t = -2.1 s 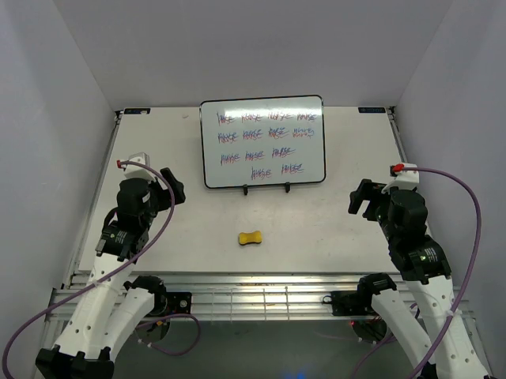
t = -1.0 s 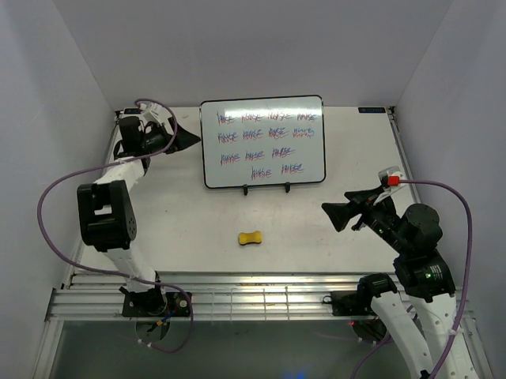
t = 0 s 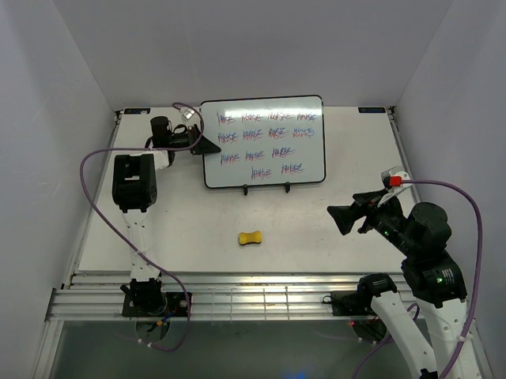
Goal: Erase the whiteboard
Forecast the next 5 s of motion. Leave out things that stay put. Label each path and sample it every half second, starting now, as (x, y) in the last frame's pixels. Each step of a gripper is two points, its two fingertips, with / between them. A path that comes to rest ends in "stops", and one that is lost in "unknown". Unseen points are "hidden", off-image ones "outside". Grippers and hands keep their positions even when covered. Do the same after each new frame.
black-framed whiteboard: (263, 142) (263, 141) (263, 142) (262, 132) (260, 112) (208, 64) (175, 74) (176, 82) stops
robot's left gripper: (219, 151)/(220, 149) (220, 150)/(220, 150) (220, 151)/(220, 151) (219, 146)/(219, 146) (215, 124)/(215, 124) (172, 93)/(172, 93) (146, 103)/(146, 103) (147, 109)/(147, 109) stops
robot's right gripper: (329, 206)/(353, 194) (328, 206)/(352, 194) (328, 206)/(352, 194) (329, 205)/(354, 195) (315, 205)/(335, 192) (258, 238)/(267, 213) (243, 236)/(247, 216) (247, 241)/(248, 224) stops

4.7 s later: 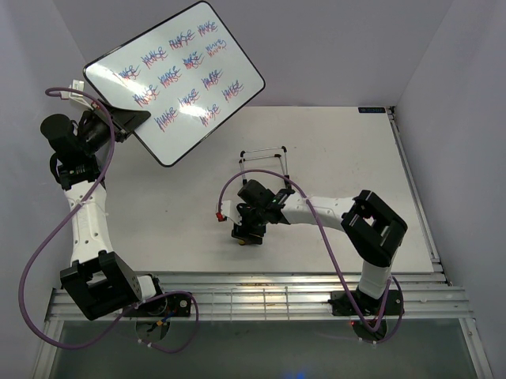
black-framed whiteboard: (176, 85) (176, 85) (184, 87) (195, 89) (260, 137) (269, 184) (275, 227) (276, 240) stops
yellow bone-shaped eraser: (250, 238) (250, 238) (259, 229) (271, 218) (311, 192) (289, 194) (266, 197) (251, 208) (230, 211) (236, 207) (246, 202)
robot's left gripper: (148, 111)/(148, 111) (148, 111)/(148, 111) (148, 112)/(148, 111) (150, 112)/(150, 111) (219, 141)/(220, 141) (236, 211)/(236, 211) (232, 228)/(232, 227) (230, 239)/(231, 239) stops
robot's right gripper: (246, 242)/(246, 226) (246, 243)/(246, 227) (248, 243)/(248, 231) (254, 234)/(255, 224) (304, 199)/(313, 192) (305, 194)/(314, 189) (264, 199)/(272, 194) (248, 210)/(255, 205) (226, 213)/(232, 207) (223, 211)/(229, 205) (246, 202)/(253, 198)

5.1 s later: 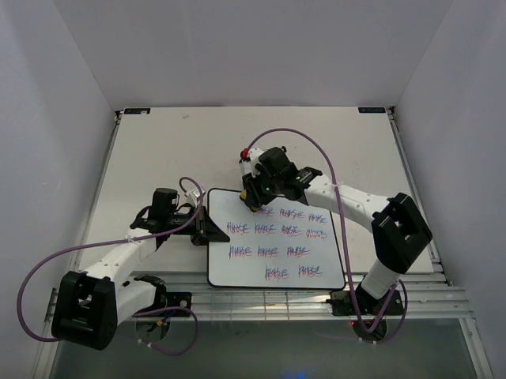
black-framed whiteboard: (274, 241) (274, 241) (274, 241) (273, 241) (273, 241) (272, 240) (271, 238) (269, 233) stops
yellow bone-shaped eraser: (250, 201) (226, 201) (232, 206) (225, 211) (264, 211) (257, 210) (241, 211) (277, 209) (291, 208) (284, 206) (268, 203)
robot's left gripper: (228, 240)/(229, 240) (228, 240)/(228, 240) (228, 240)/(228, 240) (227, 241)/(227, 241) (227, 241)/(227, 241) (227, 240)/(227, 239) (225, 235)/(225, 235) (224, 232)/(224, 232) stops
robot's right gripper: (246, 203)/(252, 198) (218, 203)/(224, 198) (231, 207)/(237, 203) (216, 216)/(223, 210) (268, 211)/(275, 209) (248, 211)/(254, 208) (240, 211)/(247, 208) (275, 210)/(282, 208) (286, 208)/(293, 207) (282, 206)/(288, 205) (261, 203)/(267, 201)

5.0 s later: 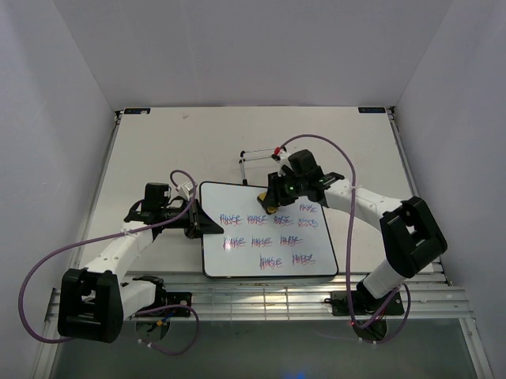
yellow bone-shaped eraser: (267, 203) (317, 210) (306, 208) (272, 206) (308, 204) (327, 209) (287, 216) (226, 218) (221, 216) (232, 213) (235, 218)
robot's right gripper: (264, 204)/(271, 201) (312, 210)/(319, 211) (302, 207)/(309, 207) (268, 206)/(274, 204) (309, 204)/(316, 204) (318, 205)/(325, 206) (294, 207)/(301, 206) (219, 219)/(225, 213) (222, 216)/(229, 211) (230, 214)/(237, 209) (230, 221)/(236, 216)

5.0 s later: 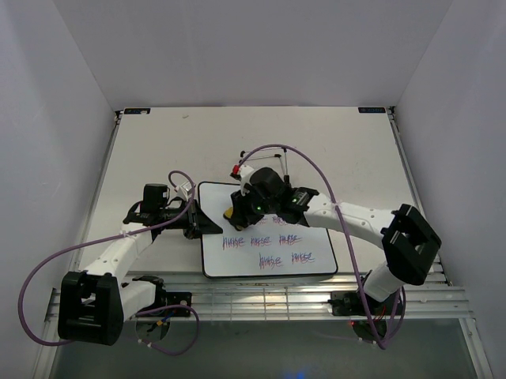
yellow bone-shaped eraser: (235, 219) (252, 214) (245, 219) (279, 215) (246, 219) (292, 219) (294, 221) (304, 219) (316, 217) (326, 209) (288, 222)
robot's right gripper: (233, 221)/(239, 216) (247, 216)/(254, 212) (242, 222)/(248, 218) (275, 216)/(281, 214) (233, 220)/(239, 216) (289, 218)/(296, 218) (279, 224)/(286, 222) (286, 223)/(293, 222) (315, 216)/(321, 218) (331, 220)/(339, 222) (272, 232)/(279, 228)

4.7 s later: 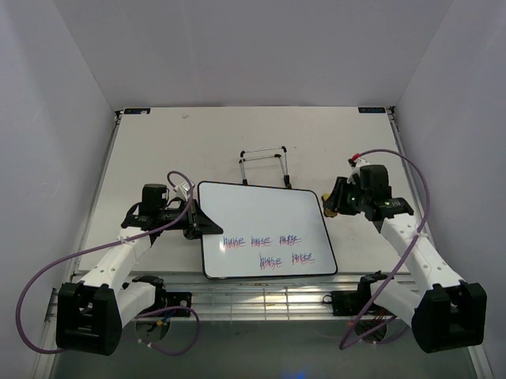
yellow bone-shaped eraser: (330, 205) (252, 237) (220, 250) (230, 243) (238, 240) (233, 248) (255, 246) (257, 242) (277, 238) (313, 235) (312, 236)
robot's right gripper: (324, 205)/(331, 205) (235, 243)/(240, 236) (217, 252)/(222, 244) (223, 243)/(229, 237) (241, 235)/(248, 229) (223, 258)/(228, 251) (268, 240)/(275, 236) (245, 248)/(251, 242) (274, 238)/(281, 235) (309, 231)/(316, 232) (328, 222)/(336, 225)

